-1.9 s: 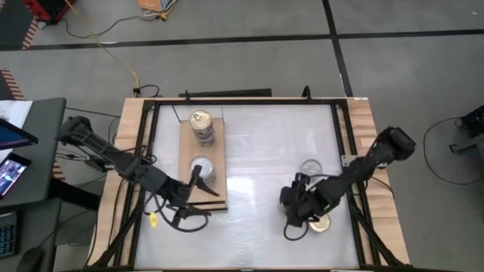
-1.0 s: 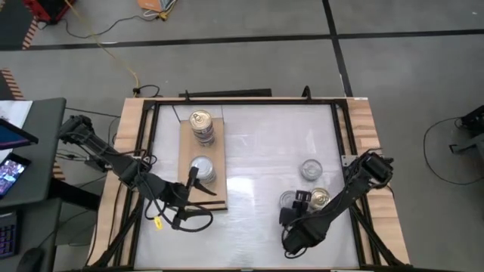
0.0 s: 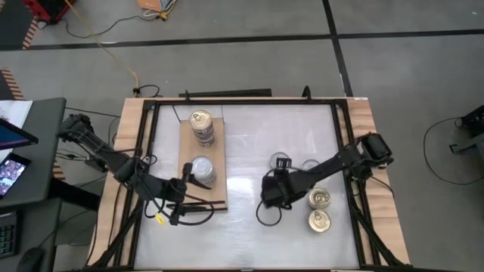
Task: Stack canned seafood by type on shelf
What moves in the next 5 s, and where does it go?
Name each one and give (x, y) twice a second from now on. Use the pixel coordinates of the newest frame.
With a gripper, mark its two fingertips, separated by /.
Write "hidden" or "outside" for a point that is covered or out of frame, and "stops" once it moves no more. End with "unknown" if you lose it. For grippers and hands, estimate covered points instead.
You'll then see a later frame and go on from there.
silver can with green label: (280, 162) (280, 161) (280, 160) (280, 159) (278, 163) (273, 176) (265, 178) (265, 178) (265, 178) (262, 180) (248, 191)
robot's left gripper: (211, 190)/(207, 207) (210, 191)/(206, 207) (210, 190)/(206, 207) (210, 190)/(206, 207) (210, 190)/(206, 207) (210, 190)/(206, 206) (210, 190)/(206, 206) (210, 190)/(206, 206) (210, 189)/(206, 205) (212, 177)/(211, 193) (224, 175)/(221, 191)
robot's right gripper: (275, 177)/(276, 172) (279, 175)/(280, 170) (280, 176)/(281, 172) (280, 167)/(281, 163) (277, 173)/(278, 171) (277, 181)/(277, 180) (283, 182)/(284, 181) (275, 195)/(281, 182) (265, 188)/(273, 175) (265, 184)/(268, 177) (253, 192)/(255, 184)

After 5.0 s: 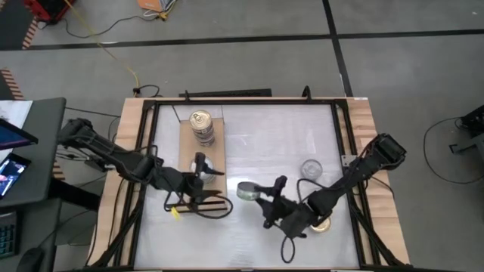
silver can with green label: (248, 191) (240, 180) (239, 183) (235, 185) (212, 171) (202, 164) stops
robot's left gripper: (224, 175)/(221, 191) (231, 179)/(229, 193) (236, 173)/(234, 185) (232, 182)/(230, 188) (208, 169)/(208, 176) (197, 160)/(197, 166) (199, 166)/(198, 175) (198, 165)/(196, 178) (200, 168)/(198, 182) (204, 160)/(203, 173) (208, 177)/(207, 191)
robot's right gripper: (253, 192)/(255, 184) (244, 183)/(247, 176) (243, 187)/(245, 179) (239, 195)/(242, 182) (242, 192)/(246, 179) (242, 189)/(246, 176) (242, 189)/(246, 177) (242, 189)/(246, 177) (242, 190)/(246, 177) (242, 190)/(246, 177) (247, 188)/(253, 176)

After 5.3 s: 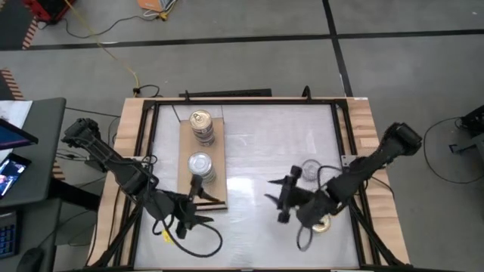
gold-lidded can with red label: (319, 199) (319, 199) (319, 199) (319, 199) (319, 199) (318, 197) (304, 192) (290, 184) (282, 175) (283, 170) (285, 165)
robot's left gripper: (218, 202)/(213, 218) (216, 209)/(211, 225) (214, 207)/(210, 222) (207, 199)/(205, 214) stops
robot's right gripper: (263, 191)/(267, 178) (297, 178)/(300, 172) (322, 204)/(325, 198) (308, 190)/(311, 186) (312, 189)/(315, 185) (314, 193)/(317, 188) (298, 190)/(301, 185) (276, 172)/(278, 168) (285, 167)/(288, 163) (294, 160)/(296, 157) (298, 156)/(299, 154)

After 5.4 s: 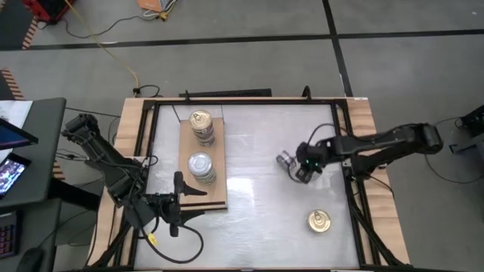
gold-lidded can with red label: (286, 161) (287, 163) (289, 165) (289, 166) (290, 166) (289, 164) (289, 162) (284, 161) (275, 157) (250, 153) (250, 155)
robot's left gripper: (206, 195)/(205, 212) (208, 194)/(206, 211) (212, 185)/(211, 202) (212, 185)/(212, 201) (212, 185)/(212, 201) (212, 187)/(212, 204) (213, 187)/(212, 203) (214, 183)/(214, 200) (219, 169)/(220, 185) (223, 148)/(226, 162) (240, 148)/(242, 166)
robot's right gripper: (301, 167)/(302, 165) (298, 188)/(304, 180) (290, 176)/(299, 167) (288, 171)/(299, 161) (287, 172)/(298, 161) (289, 171)/(302, 159) (290, 170)/(301, 159) (285, 168)/(291, 158) (278, 163)/(282, 154) (254, 156)/(258, 145) (253, 159)/(256, 148)

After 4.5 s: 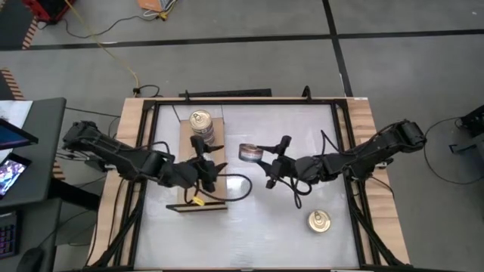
gold-lidded can with red label: (250, 153) (250, 155) (245, 153) (241, 151) (217, 128) (200, 112) (201, 114) (201, 115) (201, 117) stops
robot's left gripper: (223, 148)/(226, 162) (240, 148)/(242, 166) (247, 149)/(246, 165) (247, 153)/(245, 162) (208, 119)/(210, 129) (197, 105)/(197, 114) (199, 109)/(198, 117) (198, 108)/(196, 120) (196, 112)/(193, 125) (197, 113)/(195, 126) (196, 115)/(194, 130)

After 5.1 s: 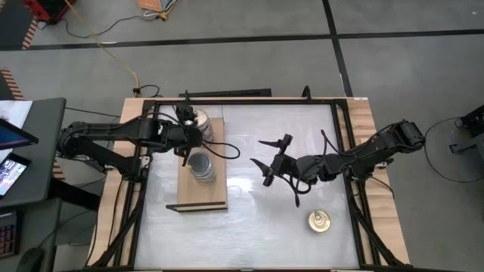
silver can: hidden hidden hidden hidden hidden (311, 170) (311, 170) (311, 170) (311, 170) (310, 172) (305, 181)
robot's left gripper: (196, 116)/(194, 131) (198, 115)/(196, 131) (213, 124)/(214, 142) (232, 165)/(230, 184) (228, 174)/(229, 193) (228, 163)/(231, 182) (230, 159)/(232, 177) (229, 176)/(227, 194) (227, 176)/(225, 194) stops
robot's right gripper: (251, 157)/(259, 139) (251, 157)/(260, 139) (254, 156)/(263, 139) (261, 160)/(269, 143) (262, 159)/(270, 144) (257, 161)/(263, 146) (262, 177)/(267, 162) (308, 194)/(316, 181) (314, 184)/(320, 173) (309, 179)/(310, 174) (306, 185)/(306, 184)

